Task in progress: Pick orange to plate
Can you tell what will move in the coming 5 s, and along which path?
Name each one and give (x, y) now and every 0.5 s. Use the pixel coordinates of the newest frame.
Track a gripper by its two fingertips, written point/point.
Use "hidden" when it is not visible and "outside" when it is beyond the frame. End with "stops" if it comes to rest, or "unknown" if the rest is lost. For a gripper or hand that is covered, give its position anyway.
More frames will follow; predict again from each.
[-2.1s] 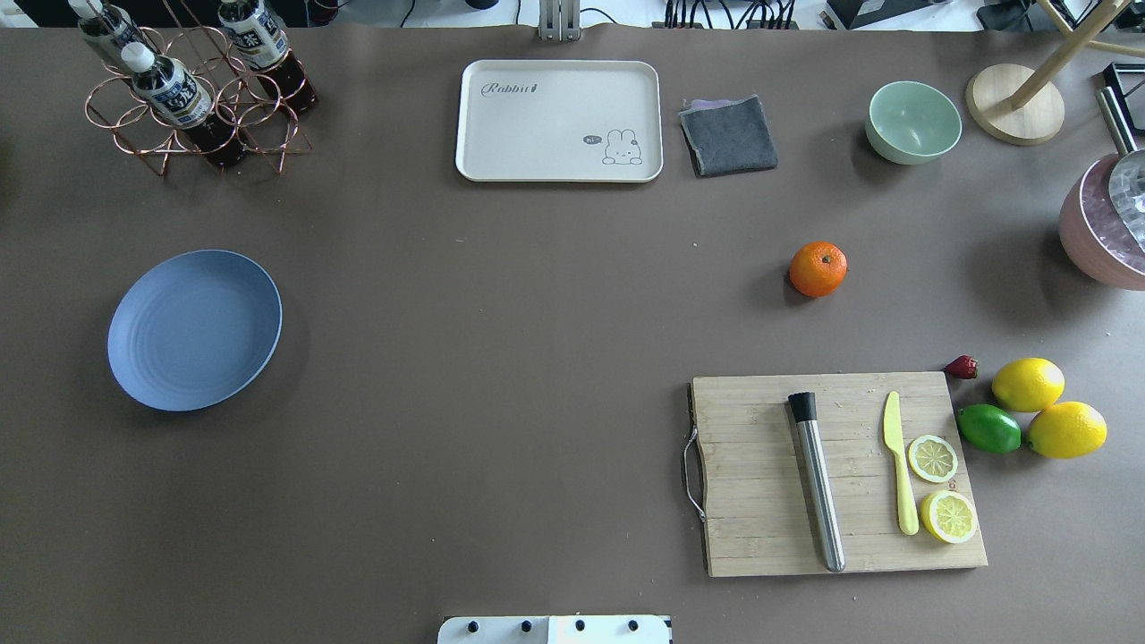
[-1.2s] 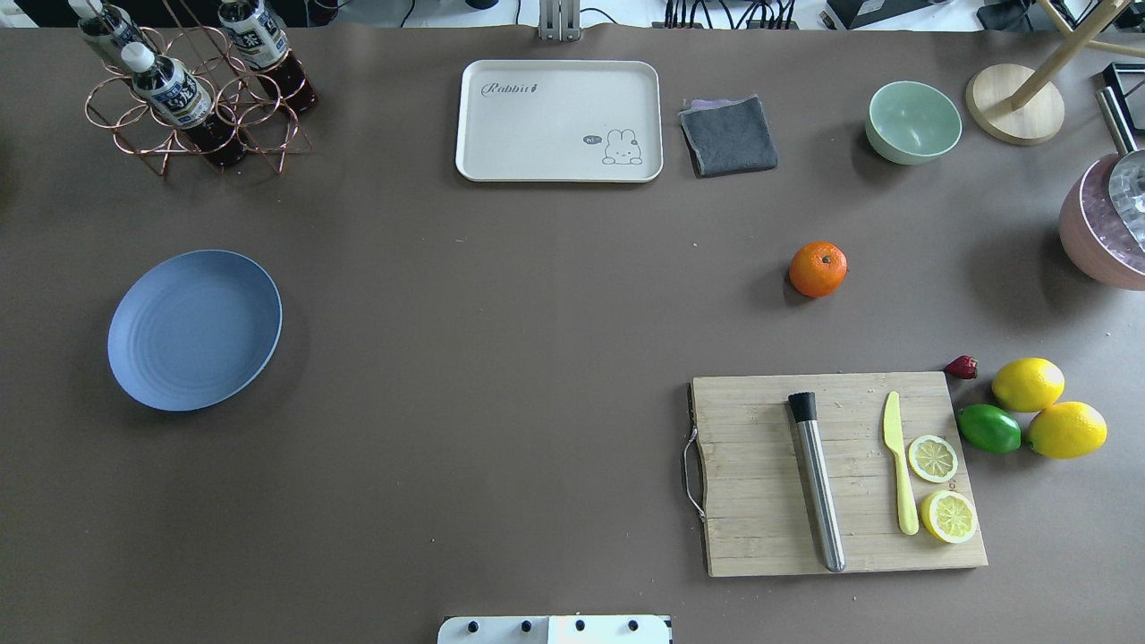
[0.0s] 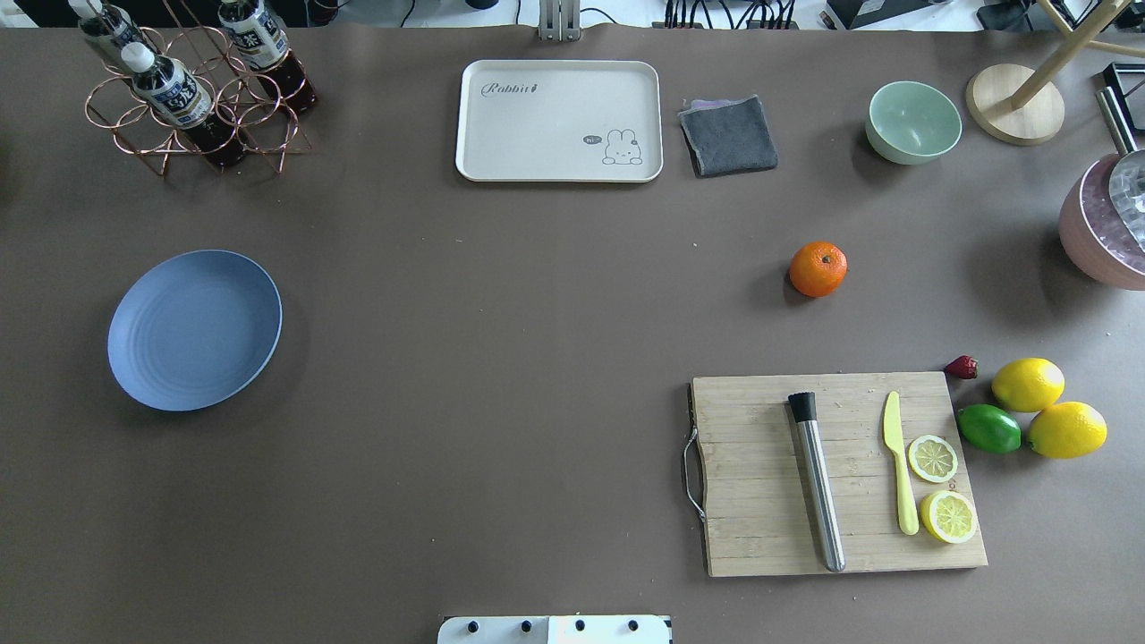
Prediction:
robot's left gripper: outside outside outside outside outside outside outside outside outside outside outside/(48, 246)

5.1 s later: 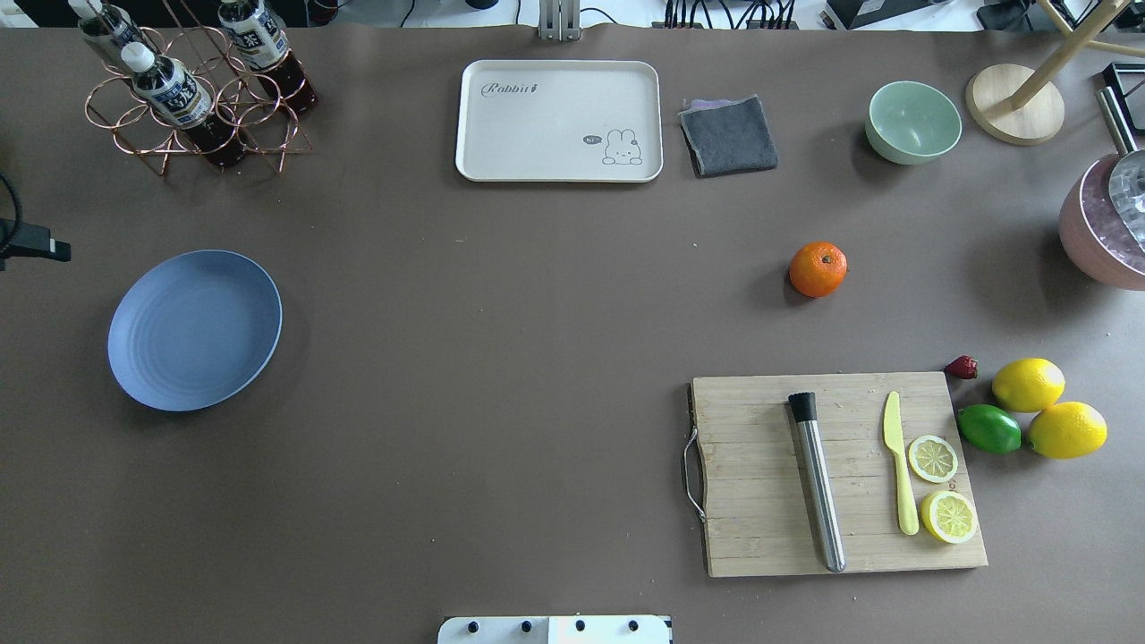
blue plate: (195, 329) (195, 329) (196, 329) (209, 326) (240, 311) (302, 278) (386, 260) (509, 302) (558, 342) stops
robot's left gripper: (8, 264)/(69, 256) (87, 314)/(140, 307) (99, 320)/(142, 314) (139, 316)/(142, 315) (155, 306)/(157, 306) (183, 246)/(185, 245) (298, 271)/(300, 271) (441, 320)/(444, 319) (479, 363)/(482, 362) (461, 354)/(484, 346) (431, 333)/(492, 309)
robot's right gripper: outside outside outside outside outside outside (1035, 171)/(1104, 179) (928, 183)/(996, 191) (877, 189)/(944, 199) (855, 204)/(922, 212) (817, 245)/(883, 247)

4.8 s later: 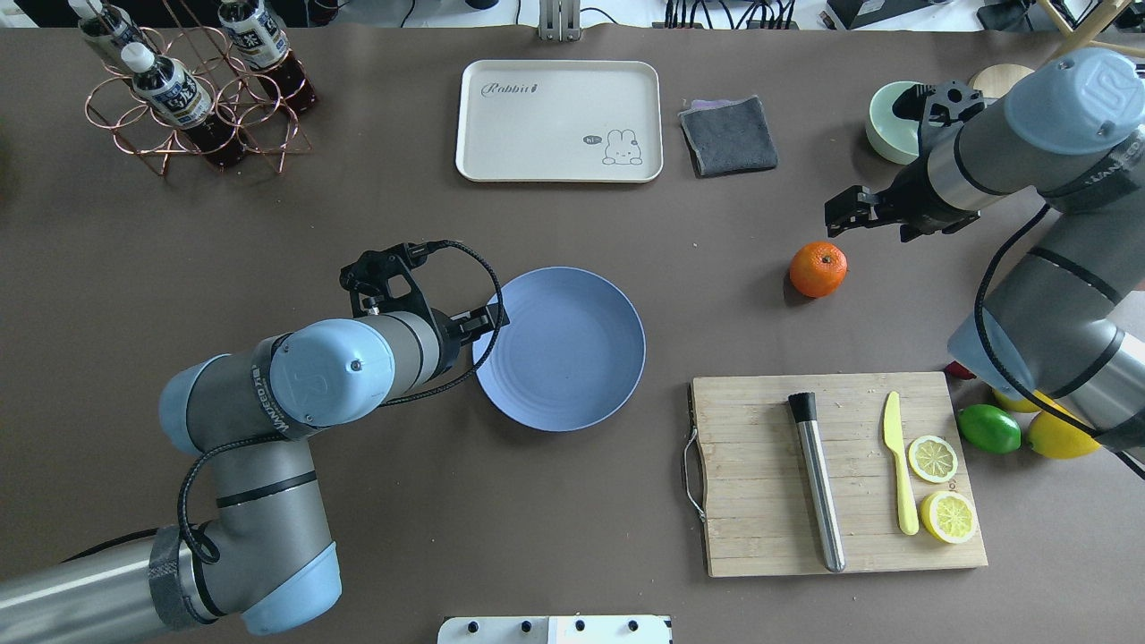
orange: (818, 268) (818, 268) (799, 262) (769, 251) (739, 241) (642, 292) (561, 338) stops
robot's left gripper: (437, 340)/(492, 319) (428, 327)/(490, 303) (427, 327)/(488, 302) (426, 327)/(487, 302) (393, 301)/(456, 282) (282, 259)/(351, 258) (244, 234)/(314, 232) (240, 234)/(310, 231) (244, 234)/(314, 231) (249, 232)/(318, 228) (250, 213)/(319, 209)
robot's right gripper: (831, 231)/(897, 234) (804, 258)/(869, 258) (795, 263)/(856, 262) (783, 258)/(830, 260) (722, 231)/(773, 236) (591, 286)/(645, 291) (533, 329)/(586, 331) (532, 329)/(584, 330) (537, 331)/(589, 331) (507, 308)/(576, 312) (545, 235)/(623, 241)

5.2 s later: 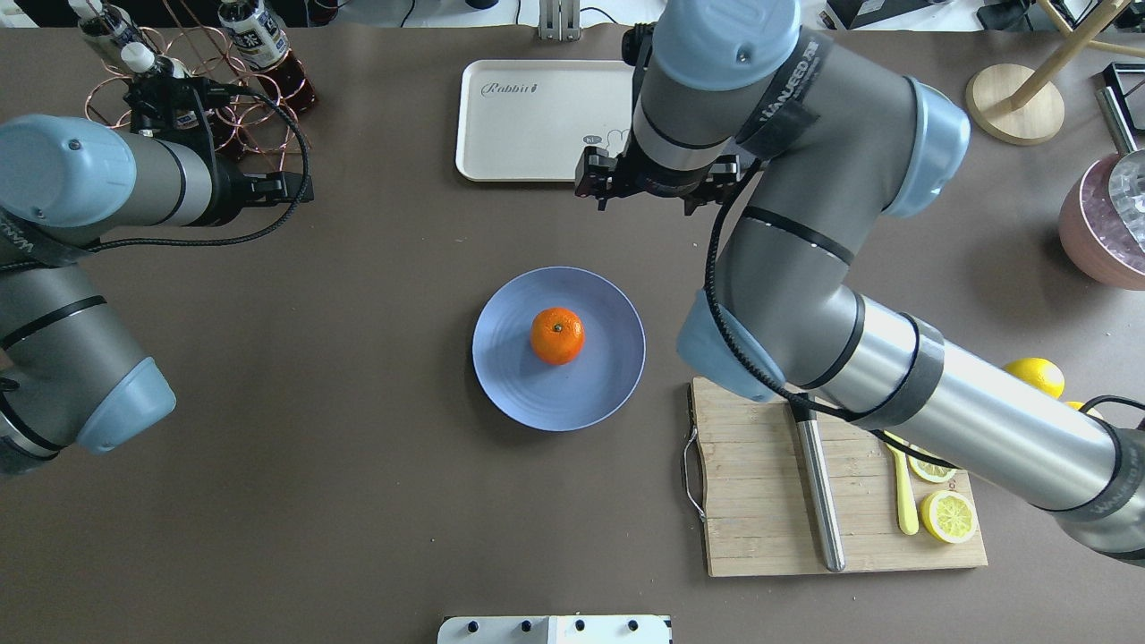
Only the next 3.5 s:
robot's left gripper: (231, 199)/(301, 193) (130, 181)/(203, 176) outside outside outside outside outside outside
robot's right gripper: (613, 200)/(692, 204) (858, 145)/(937, 133) (1086, 163)/outside outside outside outside outside outside

